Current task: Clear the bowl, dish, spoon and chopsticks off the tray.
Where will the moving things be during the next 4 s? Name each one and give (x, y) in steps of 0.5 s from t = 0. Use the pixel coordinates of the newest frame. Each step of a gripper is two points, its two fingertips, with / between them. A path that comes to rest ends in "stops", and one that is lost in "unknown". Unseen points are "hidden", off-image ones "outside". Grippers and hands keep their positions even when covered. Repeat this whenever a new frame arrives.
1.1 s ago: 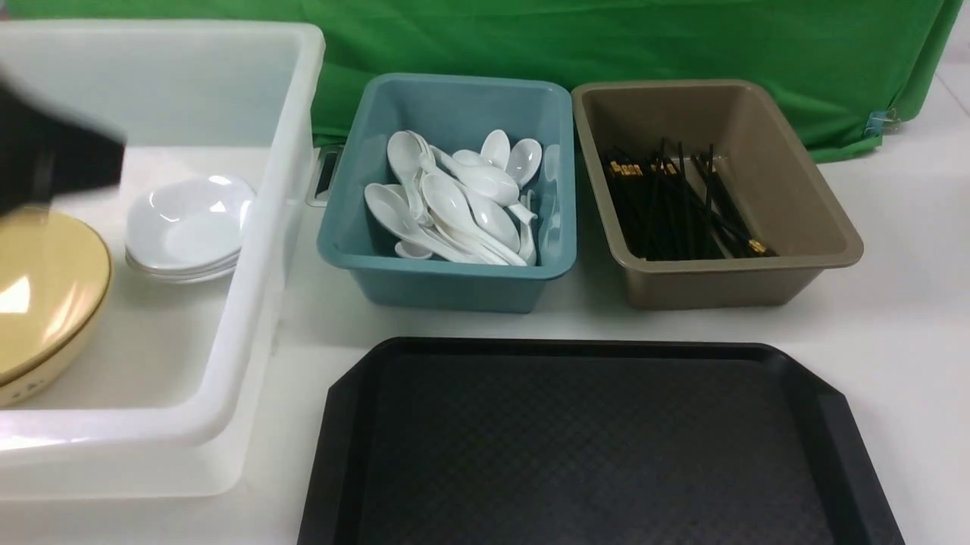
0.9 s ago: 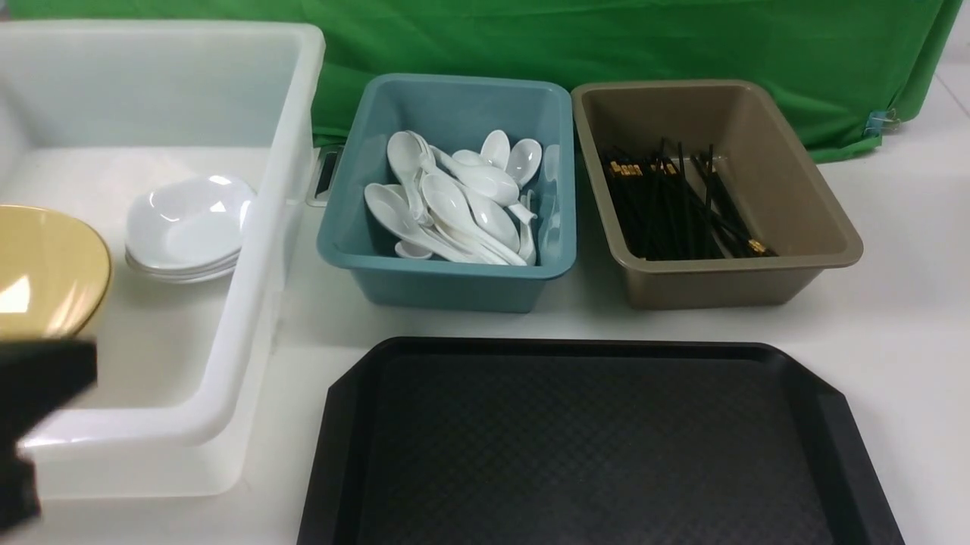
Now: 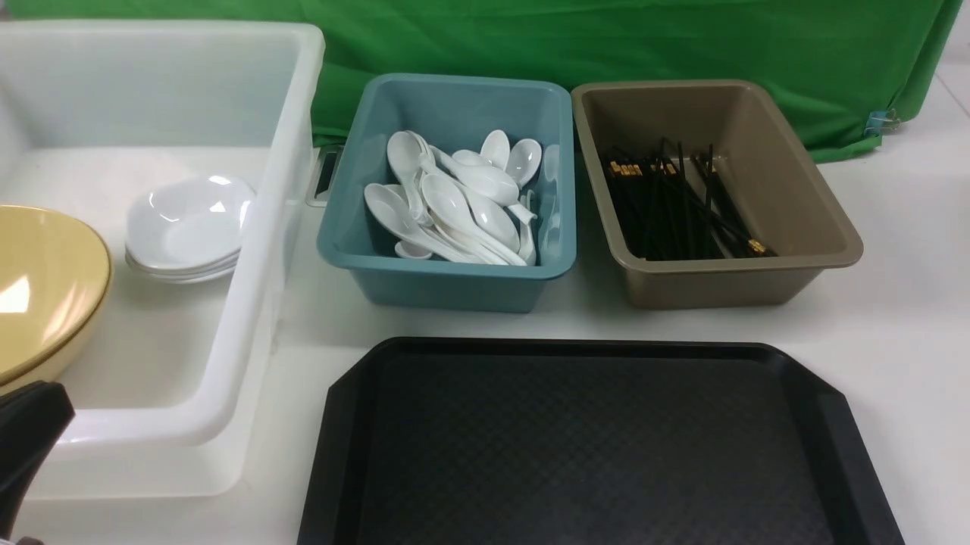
robot's left gripper: (48, 404)/(50, 405) outside (4, 508)/(5, 508) stops

